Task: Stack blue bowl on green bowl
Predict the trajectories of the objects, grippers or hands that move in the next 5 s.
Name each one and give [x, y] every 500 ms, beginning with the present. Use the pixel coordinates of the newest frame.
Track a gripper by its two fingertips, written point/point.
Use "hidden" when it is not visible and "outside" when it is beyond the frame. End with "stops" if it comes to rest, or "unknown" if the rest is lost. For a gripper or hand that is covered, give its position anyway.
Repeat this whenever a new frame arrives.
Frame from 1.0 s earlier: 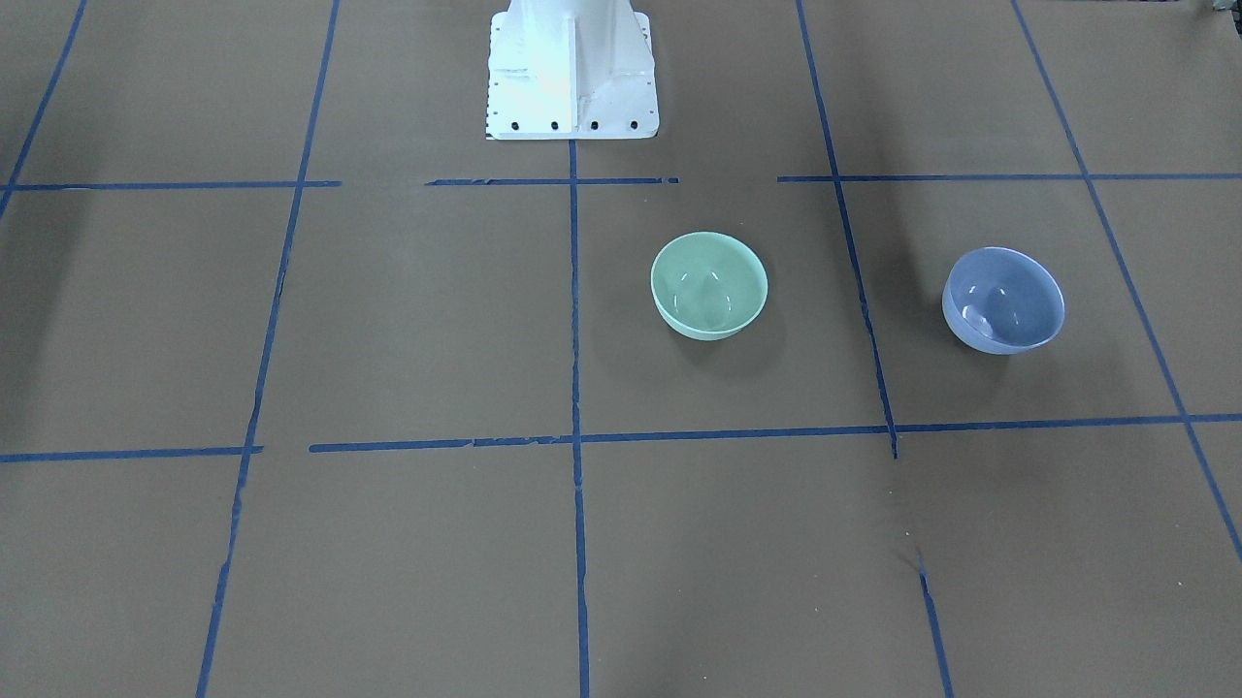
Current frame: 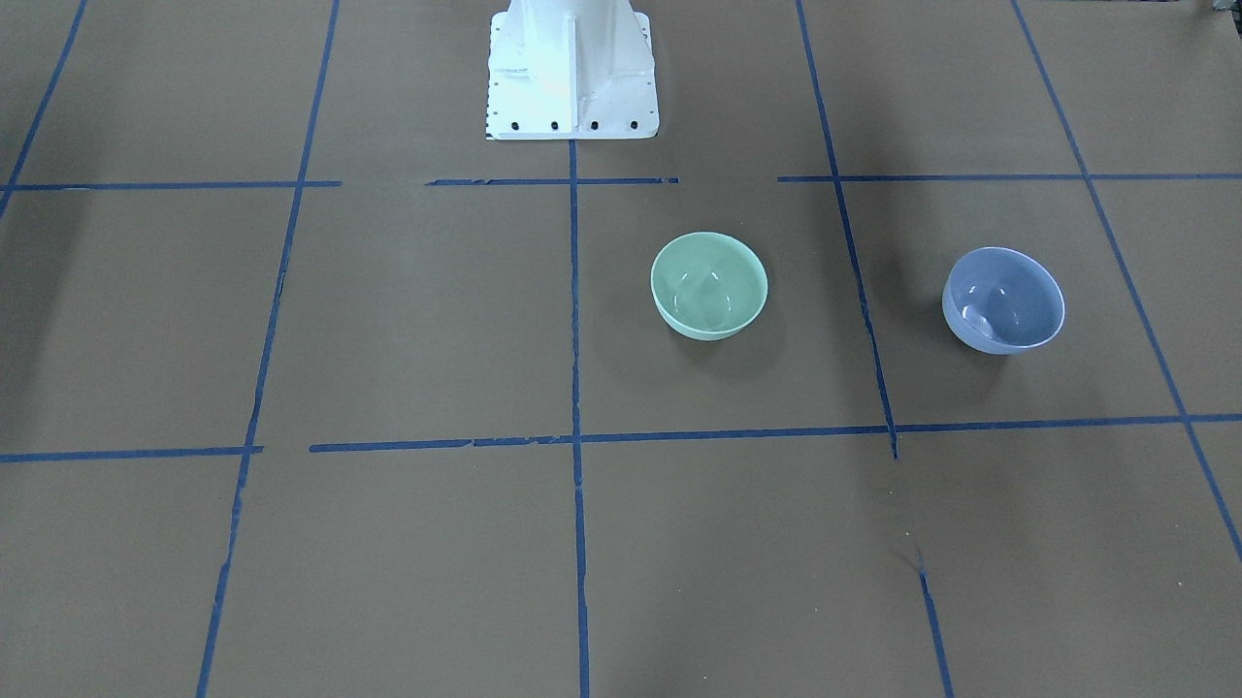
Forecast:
blue bowl: [1003, 301] [1003, 301] [1003, 301] [1003, 301] [1001, 299] [972, 274] [928, 251] [811, 253] [757, 263] [702, 273] [706, 275]
robot's left gripper: outside [1240, 242]/[1172, 228] [1125, 265]/[1064, 262] [1082, 284]/[1031, 288] [1051, 291]/[1039, 292] [1042, 282]/[1040, 282] [982, 239]/[979, 240] [810, 219]/[808, 220] [759, 226]/[756, 227] [752, 247]/[750, 248] [764, 250]/[745, 258]

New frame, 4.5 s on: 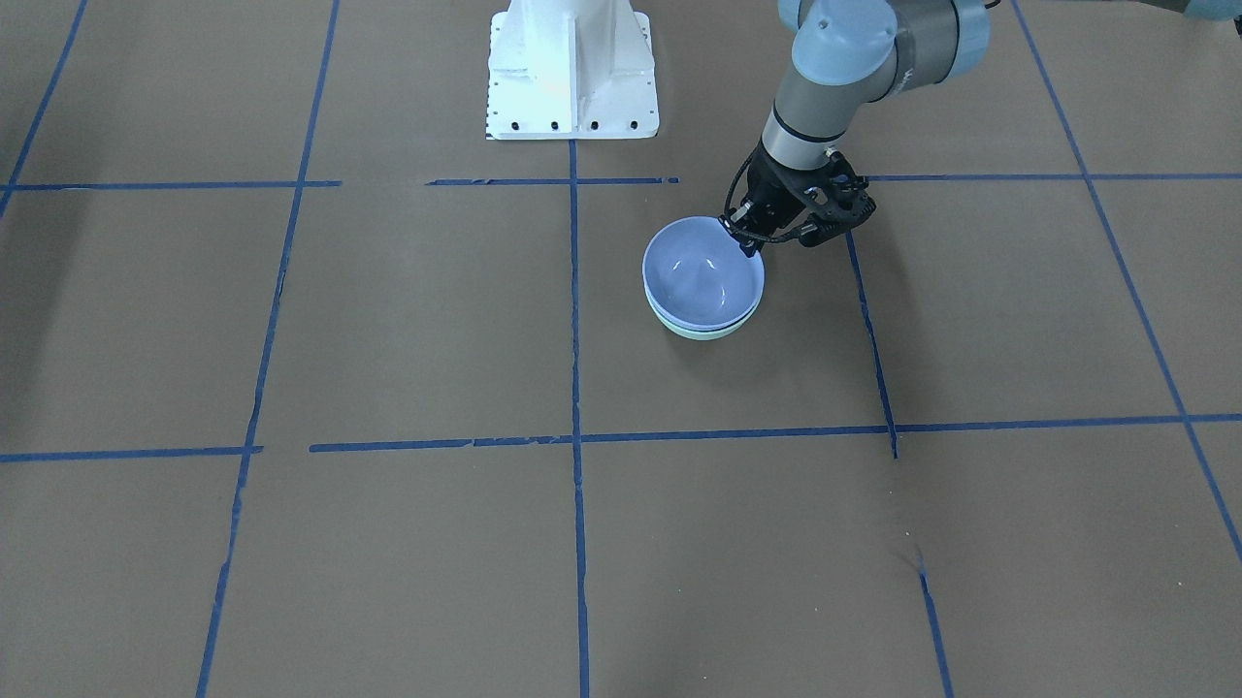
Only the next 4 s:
robot's left gripper: [752, 247]/[750, 248] [764, 250]/[745, 258] [814, 224]/[754, 238] [989, 266]/[917, 267] [1222, 277]/[1138, 265] outside outside outside outside

